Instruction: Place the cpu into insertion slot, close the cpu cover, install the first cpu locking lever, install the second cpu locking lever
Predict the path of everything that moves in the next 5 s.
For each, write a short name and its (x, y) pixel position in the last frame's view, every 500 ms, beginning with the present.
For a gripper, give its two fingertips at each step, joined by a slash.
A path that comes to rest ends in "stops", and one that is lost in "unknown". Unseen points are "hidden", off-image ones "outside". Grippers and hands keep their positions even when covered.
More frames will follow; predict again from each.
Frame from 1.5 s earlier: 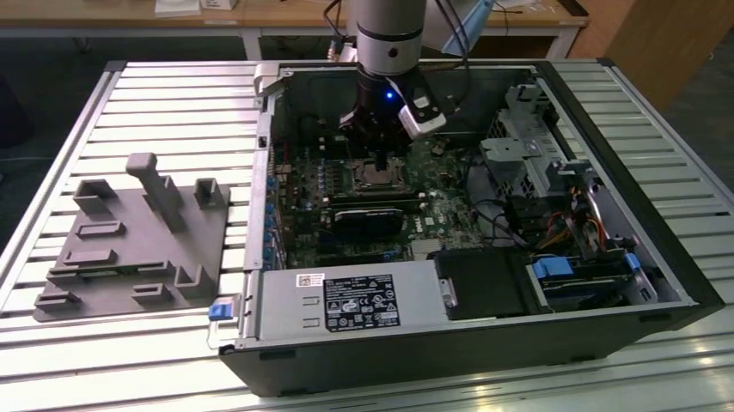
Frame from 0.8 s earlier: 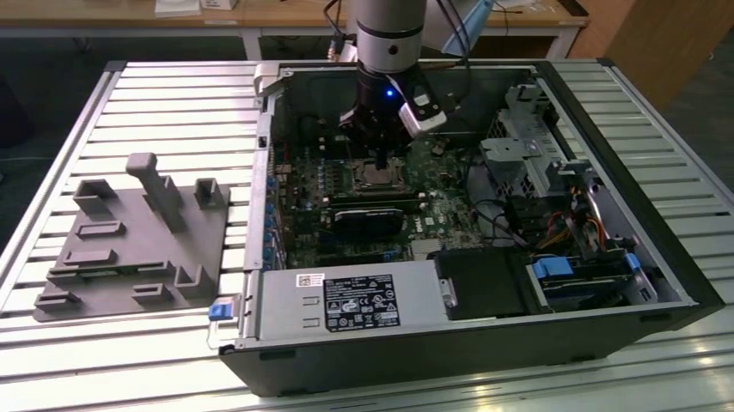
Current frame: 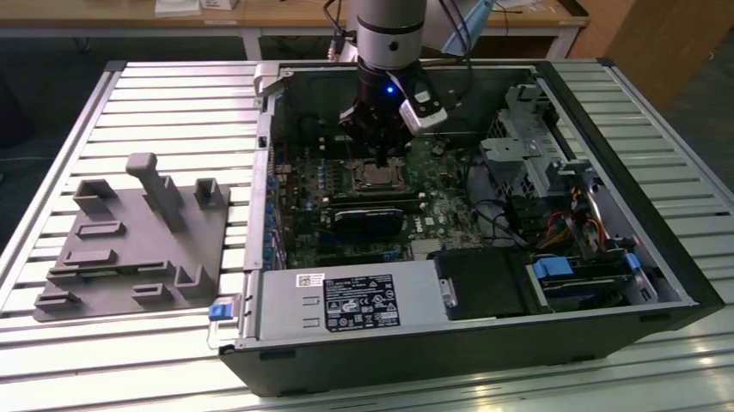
gripper: (383, 169)/(383, 169) (383, 169)/(383, 169) (383, 169)/(383, 169) (380, 169)/(379, 169) (373, 170)/(372, 170) (364, 170)/(364, 170) (356, 171)/(355, 171) (349, 170)/(349, 170) (348, 169)/(347, 169) (348, 167)/(348, 167) (350, 163)/(349, 163)

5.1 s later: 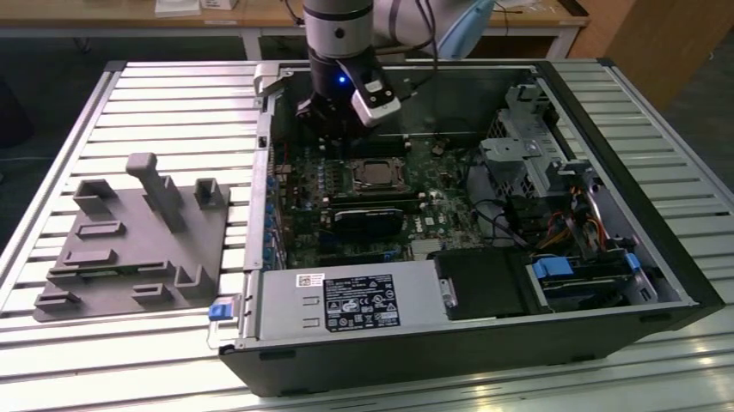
metal cpu locking lever: (339, 148) (341, 146) (343, 145) (345, 144) (347, 143) (347, 143) (349, 143) (351, 142) (358, 143) (366, 146) (370, 149)
gripper: (350, 163)/(349, 163) (349, 161)/(349, 161) (345, 158)/(345, 158) (342, 153)/(341, 153) (340, 147)/(339, 147) (339, 142)/(338, 142) (341, 142)/(341, 142) (346, 142)/(346, 142) (352, 142)/(352, 142) (358, 141)/(358, 141) (362, 141)/(361, 141)

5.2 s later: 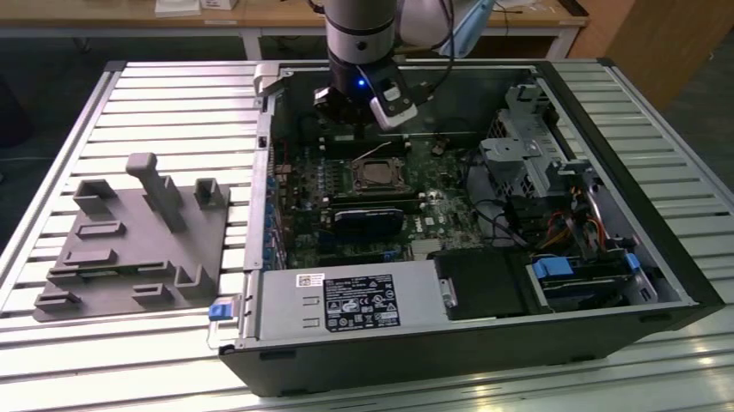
gripper: (362, 141)/(361, 141) (362, 141)/(361, 141) (364, 142)/(364, 142) (369, 142)/(369, 142) (370, 145)/(370, 145) (372, 148)/(372, 148) (375, 149)/(375, 149) stops

